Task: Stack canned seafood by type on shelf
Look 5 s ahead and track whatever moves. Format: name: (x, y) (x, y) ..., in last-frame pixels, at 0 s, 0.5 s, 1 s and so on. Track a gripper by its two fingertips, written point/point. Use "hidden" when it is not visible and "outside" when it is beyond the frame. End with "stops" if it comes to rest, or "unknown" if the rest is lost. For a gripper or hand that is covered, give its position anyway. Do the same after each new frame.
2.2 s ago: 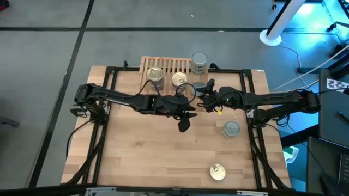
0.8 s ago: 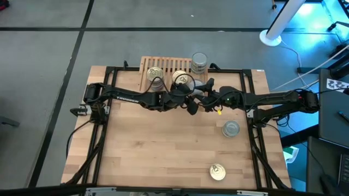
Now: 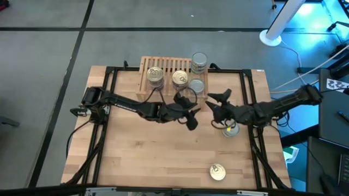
short silver can: (231, 128) (231, 128) (231, 128) (230, 127) (230, 126) (229, 126) (228, 125) (227, 123) (223, 124) (220, 126) (220, 125)
short silver can: (230, 130) (230, 130) (229, 129) (228, 129) (227, 128) (227, 128) (226, 126) (225, 125) (221, 126) (219, 127) (218, 126)
robot's left gripper: (198, 104)/(201, 108) (199, 118)/(201, 123) (199, 118)/(201, 123) (199, 118)/(201, 123) (199, 118)/(201, 123) (199, 118)/(201, 123) (199, 118)/(201, 123) (199, 118)/(201, 123) (199, 118)/(201, 123) (200, 117)/(201, 123) (202, 120)/(202, 127)
robot's right gripper: (205, 101)/(207, 94) (213, 130)/(213, 120) (225, 144)/(222, 135) (231, 142)/(231, 133) (232, 142)/(231, 133) (228, 136)/(228, 127) (230, 135)/(230, 127) (228, 131)/(228, 128) (223, 132)/(223, 131) stops

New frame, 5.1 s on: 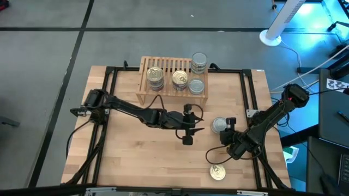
robot's left gripper: (204, 121)/(204, 128) (208, 122)/(207, 129) (214, 124)/(213, 131) (214, 126)/(211, 133) (214, 126)/(211, 132) (213, 127)/(210, 133) (213, 127)/(210, 132) (213, 126)/(210, 132) (213, 126)/(210, 132) (213, 125)/(210, 130) (213, 121)/(210, 126)
robot's right gripper: (222, 132)/(222, 132) (221, 132)/(221, 132) (220, 131)/(220, 131) (220, 131)/(220, 131) (218, 131)/(218, 131) (218, 131)/(218, 131) (218, 131)/(218, 131) (222, 125)/(222, 125) (222, 127)/(222, 127) stops

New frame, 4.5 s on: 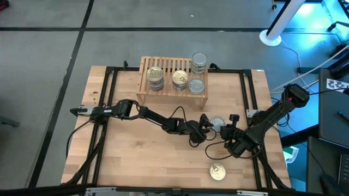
robot's right gripper: (222, 128)/(222, 128) (222, 128)/(222, 128) (222, 128)/(222, 128) (220, 130)/(220, 130) (220, 129)/(220, 129) (223, 125)/(223, 125) (220, 128)/(220, 128) (222, 133)/(222, 133) (224, 141)/(224, 136) (225, 138)/(224, 132) (223, 134)/(223, 133)

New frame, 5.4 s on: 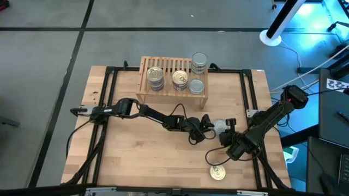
robot's left gripper: (214, 128)/(210, 131) (214, 128)/(210, 131) (214, 130)/(210, 133) (214, 132)/(210, 135) (213, 131)/(210, 135) (213, 132)/(210, 135) (213, 132)/(209, 135) (213, 134)/(209, 138) stops
robot's right gripper: (223, 134)/(223, 134) (222, 135)/(222, 135) (220, 137)/(220, 137) (219, 138)/(219, 138) (219, 138)/(219, 138) (219, 138)/(219, 138) (219, 138)/(219, 138) (219, 138)/(219, 138) stops

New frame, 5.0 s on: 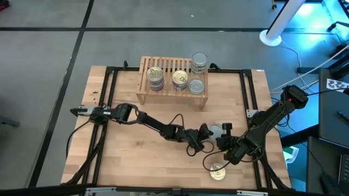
short silver can: (216, 131) (216, 131) (216, 131) (216, 131) (216, 127) (215, 114) (210, 95) (204, 90) (200, 86) (198, 84) (198, 83)
robot's left gripper: (213, 135)/(209, 138) (213, 136)/(210, 139) (213, 137)/(211, 139) (213, 138)/(211, 140) (215, 135)/(213, 137) (213, 120)/(212, 122) (209, 100)/(208, 102) (203, 93)/(202, 96) (200, 90)/(199, 93) stops
robot's right gripper: (216, 139)/(216, 139) (216, 139)/(216, 139) (217, 141)/(217, 140) (218, 140)/(218, 135) (220, 131)/(220, 126) (222, 116)/(223, 111) (224, 108)/(226, 103) (221, 98)/(224, 93) (211, 100)/(213, 95) (204, 95)/(205, 90) (203, 94)/(203, 89)

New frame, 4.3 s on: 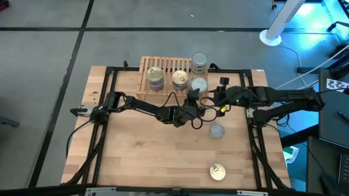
robot's left gripper: (199, 89)/(198, 92) (200, 89)/(199, 92) (198, 86)/(198, 89) (198, 87)/(198, 90) (198, 88)/(197, 92) (199, 88)/(197, 93) (200, 92)/(199, 97) (201, 97)/(199, 103) (207, 115)/(206, 122) (212, 130)/(211, 138) (213, 134)/(211, 142)
robot's right gripper: (208, 98)/(208, 93) (204, 95)/(204, 90) (202, 92)/(203, 87) (201, 92)/(201, 87) (201, 89)/(201, 85) (202, 88)/(202, 83) (203, 86)/(203, 81) (208, 86)/(209, 81) (215, 103)/(216, 98) (229, 127)/(228, 122) (228, 137)/(227, 132)

